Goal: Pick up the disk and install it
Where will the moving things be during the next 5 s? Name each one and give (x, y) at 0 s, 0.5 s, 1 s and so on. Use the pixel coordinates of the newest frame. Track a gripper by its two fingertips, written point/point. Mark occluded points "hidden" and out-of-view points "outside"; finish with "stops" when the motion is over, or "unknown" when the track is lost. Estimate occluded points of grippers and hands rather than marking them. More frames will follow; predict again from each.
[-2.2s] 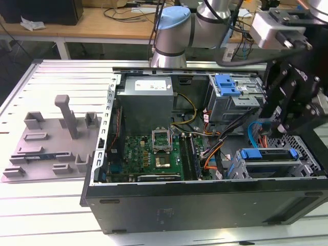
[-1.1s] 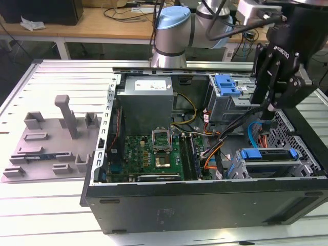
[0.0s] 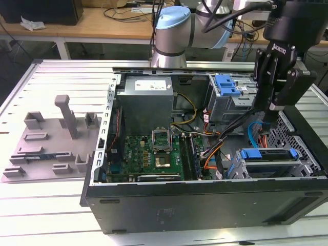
gripper: (259, 108)/(269, 120) (263, 111)/(273, 121) (270, 111)/(282, 120) (276, 110)/(286, 116) (281, 110)/(287, 114) (278, 112)/(283, 115) (274, 111)/(278, 115) (271, 115)/(276, 118) (273, 117)/(278, 120) (272, 120)/(276, 123) (271, 120)/(275, 124)

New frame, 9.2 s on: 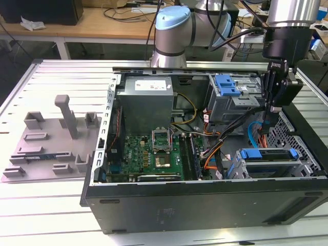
black SATA power connector: (270, 126) (270, 126) (271, 127) (272, 127) (273, 127) (274, 128) (275, 129) (275, 130) stops
gripper: (270, 121)/(271, 122) (270, 121)/(271, 122) (271, 122)/(273, 124) (275, 123)/(277, 124) (277, 123)/(278, 125) (275, 121)/(277, 123) (274, 120)/(276, 122) (277, 125)/(278, 127) (278, 128)/(279, 130) stops

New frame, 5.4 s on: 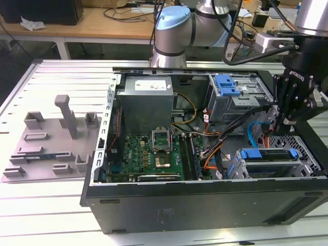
black SATA power connector: (277, 132) (279, 135) (280, 136) (280, 138) (281, 140) (282, 142) stops
gripper: (281, 130)/(282, 132) (282, 133)/(284, 135) (282, 133)/(284, 136) (282, 134)/(284, 137) (284, 138)/(285, 140) (285, 140)/(286, 143) stops

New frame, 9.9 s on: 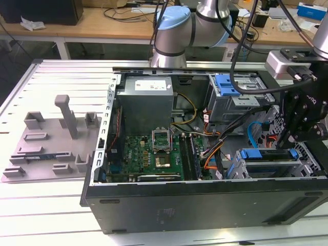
gripper: (284, 143)/(286, 146) (284, 144)/(285, 146) (284, 144)/(285, 147) (283, 144)/(285, 147) (283, 145)/(284, 148) (283, 146)/(284, 148) (282, 146)/(284, 149) (282, 147)/(284, 150) (282, 149)/(283, 151) (280, 147)/(284, 154) (282, 143)/(287, 151)

